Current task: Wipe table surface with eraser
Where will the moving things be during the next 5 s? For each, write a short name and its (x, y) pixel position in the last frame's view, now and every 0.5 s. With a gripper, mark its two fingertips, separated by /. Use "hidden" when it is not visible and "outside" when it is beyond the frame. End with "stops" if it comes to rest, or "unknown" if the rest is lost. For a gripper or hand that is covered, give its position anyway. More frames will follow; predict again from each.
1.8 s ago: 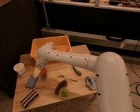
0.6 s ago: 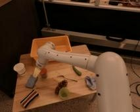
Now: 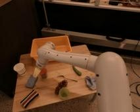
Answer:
robot's right gripper: (42, 65)/(35, 77) (40, 64)/(35, 77) (32, 63)/(37, 78) (30, 63)/(36, 77) (35, 68)/(34, 82) (32, 72)/(37, 86) (30, 74)/(39, 86) (28, 77)/(39, 88) (25, 84)/(37, 93) (24, 88)/(37, 96) (24, 91)/(38, 98)

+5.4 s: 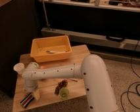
striped eraser: (30, 98) (29, 98) (29, 94) (34, 89) (40, 90) (35, 95) (29, 98) (32, 96) (37, 95) (42, 95) (35, 97)
robot's right gripper: (26, 93)/(37, 99) (29, 96)/(32, 98) (31, 92)/(32, 93) (36, 87)/(37, 88) (43, 89)/(44, 89) (42, 95)/(43, 96) (32, 96)/(33, 97) (36, 88)/(36, 88) (44, 87)/(45, 88) (48, 91)/(49, 92) (36, 97)/(37, 98)

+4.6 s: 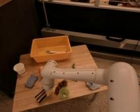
striped eraser: (43, 94) (34, 97) (33, 96) (38, 92) (44, 89) (40, 90) (35, 94) (32, 92) (38, 88) (42, 91) (43, 96)
robot's right gripper: (46, 94)/(47, 94) (34, 98)/(35, 98) (35, 90)/(36, 91) (41, 84)/(42, 84) (47, 86)/(48, 87) (48, 94)/(48, 94) (38, 98)/(39, 98) (35, 91)/(36, 92) (40, 85)/(41, 86) (49, 88)/(49, 89) (46, 96)/(47, 96)

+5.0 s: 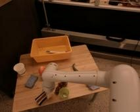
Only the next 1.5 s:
striped eraser: (43, 96) (32, 98) (34, 88) (41, 87)
robot's right gripper: (46, 96)/(47, 96) (37, 96)/(37, 97) (38, 87)/(38, 87) (45, 86)/(45, 87)

